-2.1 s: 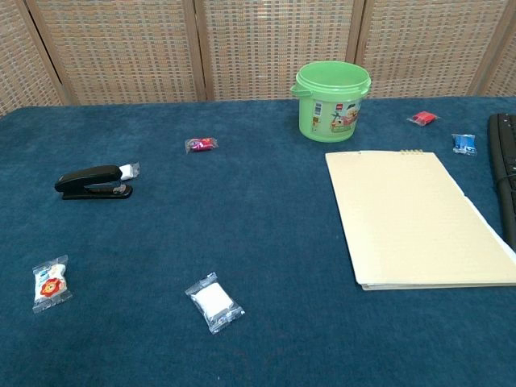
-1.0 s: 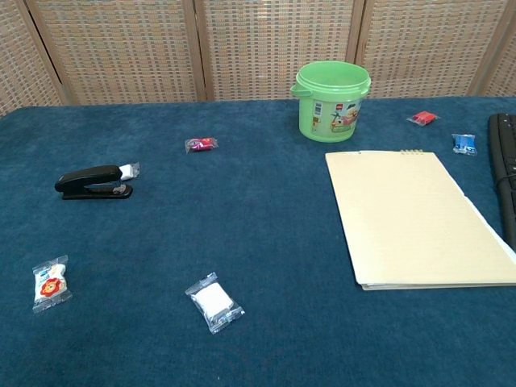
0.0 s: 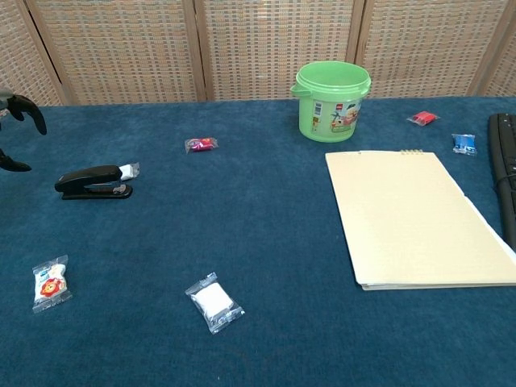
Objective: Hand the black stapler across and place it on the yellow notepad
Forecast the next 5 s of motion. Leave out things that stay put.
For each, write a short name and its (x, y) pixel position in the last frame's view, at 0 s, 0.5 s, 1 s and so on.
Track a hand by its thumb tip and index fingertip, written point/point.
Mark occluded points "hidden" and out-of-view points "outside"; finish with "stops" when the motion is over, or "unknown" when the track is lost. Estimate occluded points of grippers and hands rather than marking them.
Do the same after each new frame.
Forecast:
black stapler: (93, 182) (93, 182) (93, 182) (103, 177) (137, 158) (211, 153) (280, 175) (284, 190) (289, 198) stops
left robot hand: (30, 168)/(44, 133) (70, 183)/(85, 152) (84, 190)/(103, 168) (99, 185)/(116, 164) (133, 164)/(150, 140) (208, 160)/(227, 136) (276, 182)/(296, 158) (281, 199)/(306, 173) (281, 199)/(328, 138) (200, 161)/(227, 81) (12, 153)/(23, 58)

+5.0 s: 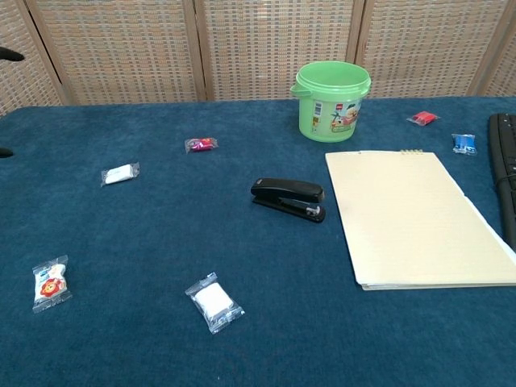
black stapler: (289, 198) (289, 198) (289, 198) (289, 198) (289, 198) (289, 198) (292, 197) (320, 184) (363, 163) (379, 164) (388, 185)
right robot hand: outside (435, 175)/(407, 98) (319, 176)/(302, 118) (297, 197)/(290, 147) (301, 211)/(294, 167) (303, 208)/(299, 178) (307, 203)/(305, 181) (332, 190)/(334, 167) (372, 170)/(379, 145) (388, 171)/(397, 146) (397, 192)/(403, 169)

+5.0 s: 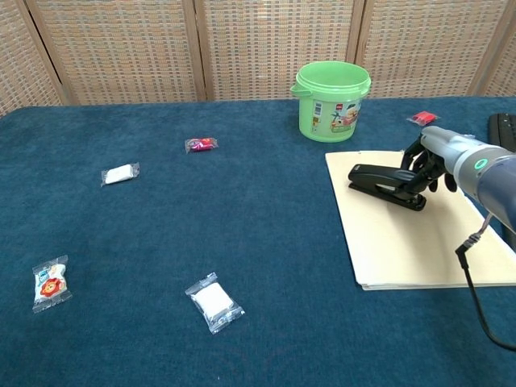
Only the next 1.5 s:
black stapler: (388, 185) (394, 189) (397, 193) (397, 193)
right robot hand: (397, 192)/(403, 169) (402, 197)/(410, 173) (417, 217)/(414, 165) (459, 191)/(454, 114)

